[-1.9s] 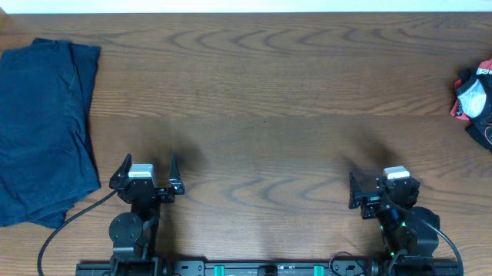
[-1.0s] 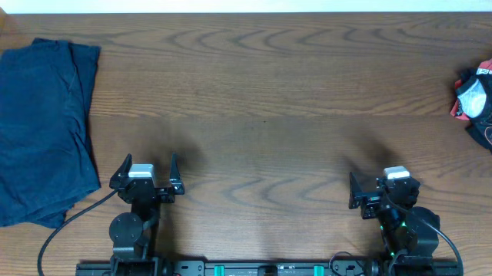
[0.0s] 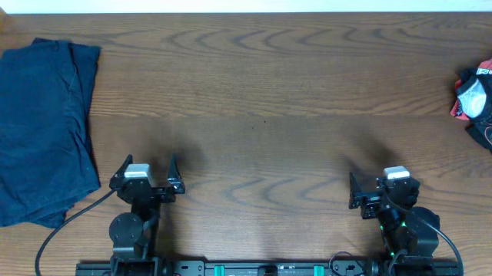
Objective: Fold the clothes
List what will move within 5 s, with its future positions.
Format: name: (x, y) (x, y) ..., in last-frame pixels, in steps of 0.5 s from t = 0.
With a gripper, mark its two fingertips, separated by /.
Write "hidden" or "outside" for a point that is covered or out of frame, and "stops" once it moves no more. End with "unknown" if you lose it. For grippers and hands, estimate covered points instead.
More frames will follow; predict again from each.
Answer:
navy blue shorts: (38, 133) (38, 133) (38, 133) (38, 133) (38, 133) (38, 133) (38, 133) (38, 133) (38, 133) (40, 133) (53, 135)
folded navy blue garment: (42, 134) (42, 134) (42, 134) (42, 134) (42, 134) (42, 134) (42, 134) (42, 134) (42, 134) (42, 134) (56, 137)
robot's left gripper: (134, 156)/(173, 153) (140, 164)/(175, 158) (128, 137)/(169, 129) (141, 132)/(175, 124) (88, 141)/(117, 119) (63, 129)/(89, 107) (59, 149)/(80, 129) (63, 145)/(82, 126) (72, 150)/(88, 134) (85, 149)/(85, 148) (66, 120)/(67, 119)

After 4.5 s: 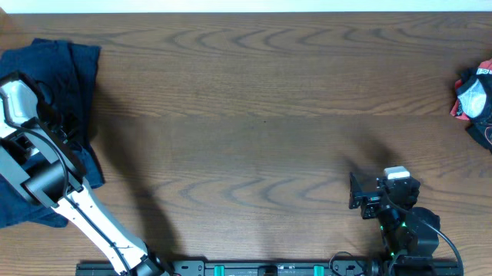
navy blue shorts: (40, 133) (53, 135) (65, 136) (78, 138) stops
folded navy blue garment: (42, 134) (56, 137) (69, 140) (82, 143) stops
robot's left gripper: (85, 149)/(85, 148) (66, 120)/(67, 119) (60, 111)/(61, 110) (89, 131)/(90, 130) (91, 146)/(91, 145) (61, 173)/(61, 172) (49, 180)/(49, 179) (67, 162)/(68, 161) (88, 114)/(88, 113) (132, 102)/(148, 94) (118, 125)/(133, 117)

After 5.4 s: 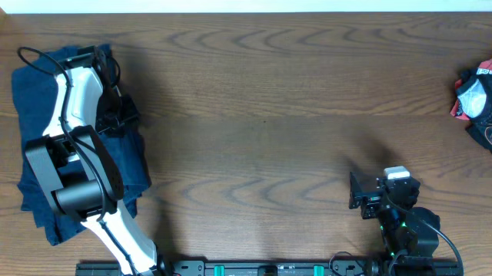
navy blue shorts: (78, 138) (78, 138) (78, 138) (82, 138) (85, 138) (85, 138) (85, 138) (85, 138) (94, 133) (114, 133) (139, 136)
folded navy blue garment: (82, 143) (82, 143) (83, 143) (86, 143) (88, 143) (88, 143) (88, 143) (88, 143) (97, 142) (112, 139) (117, 138)
robot's left gripper: (123, 135)/(136, 129) (128, 134)/(129, 134) (129, 134)/(130, 133) (150, 102)/(151, 101) (147, 112)/(154, 110) (127, 133)/(146, 124) (120, 143)/(136, 135) (130, 141)/(131, 140) (127, 132)/(128, 132) (105, 109)/(106, 109) (146, 96)/(147, 96)

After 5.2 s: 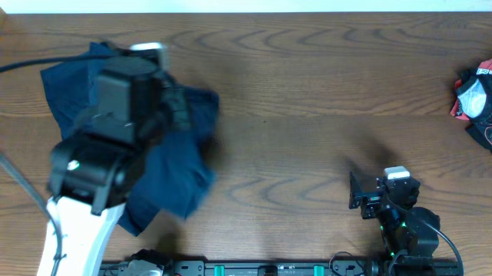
navy blue shorts: (150, 138) (153, 144) (157, 150) (159, 153) stops
robot's left gripper: (181, 89)/(182, 89) (235, 89)/(236, 89) (145, 96)/(174, 88) (100, 115)/(127, 100) (98, 120)/(123, 104) (94, 124)/(118, 107) (90, 127)/(114, 109) (61, 130)/(84, 107) (33, 138)/(56, 109) (39, 137)/(61, 108) (35, 140)/(58, 111)
robot's right gripper: (353, 173)/(394, 167) (353, 173)/(394, 167) (353, 173)/(394, 167) (353, 173)/(394, 167) (353, 173)/(394, 167) (339, 178)/(373, 174) (313, 164)/(343, 158) (261, 168)/(287, 158) (248, 189)/(271, 167) (232, 159)/(258, 139) (203, 172)/(223, 150)

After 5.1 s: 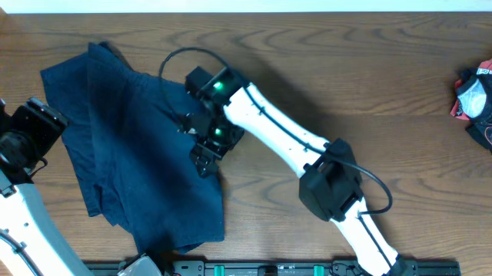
navy blue shorts: (159, 153) (159, 153) (160, 150) (176, 134) (234, 118) (269, 121) (274, 121) (281, 120) (289, 124) stops
robot's left gripper: (34, 141)/(57, 112) (33, 143)/(56, 114) (33, 144)/(57, 114) (33, 144)/(57, 114) (33, 144)/(57, 114) (37, 144)/(59, 115) (54, 137)/(78, 110) (76, 127)/(101, 104) (121, 118)/(143, 103) (164, 123)/(165, 123) (173, 139)/(174, 138)
robot's right gripper: (202, 177)/(222, 152) (189, 190)/(208, 164) (202, 188)/(202, 188) (201, 133)/(201, 133) (299, 75)/(299, 75) (323, 73)/(323, 73) (349, 78)/(349, 78) (377, 88)/(377, 88) (371, 103)/(411, 110) (346, 105)/(388, 108) (334, 103)/(374, 104)

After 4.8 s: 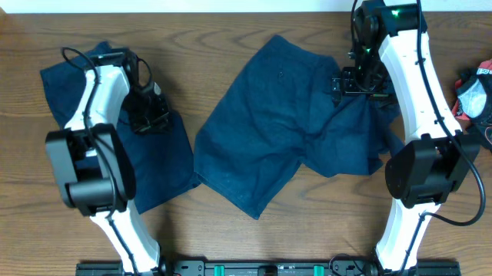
folded navy blue garment: (117, 138) (117, 138) (117, 138) (115, 133) (103, 115) (85, 132) (67, 148) stops
robot's left gripper: (171, 132)/(172, 132) (174, 142)/(175, 141) (141, 150)/(142, 149) (129, 163)/(129, 163) (110, 131)/(111, 131) (56, 156)/(57, 156) (28, 186)/(35, 179) (36, 163)/(51, 146) (57, 113)/(73, 93) (163, 93)/(189, 81) (192, 152)/(210, 143)
robot's right gripper: (336, 104)/(376, 105) (334, 104)/(374, 105) (334, 106)/(374, 106) (334, 106)/(374, 106) (335, 108)/(375, 107) (327, 107)/(366, 109) (326, 107)/(365, 109) (325, 106)/(363, 108) (327, 102)/(366, 104) (377, 101)/(419, 111) (379, 100)/(421, 110)

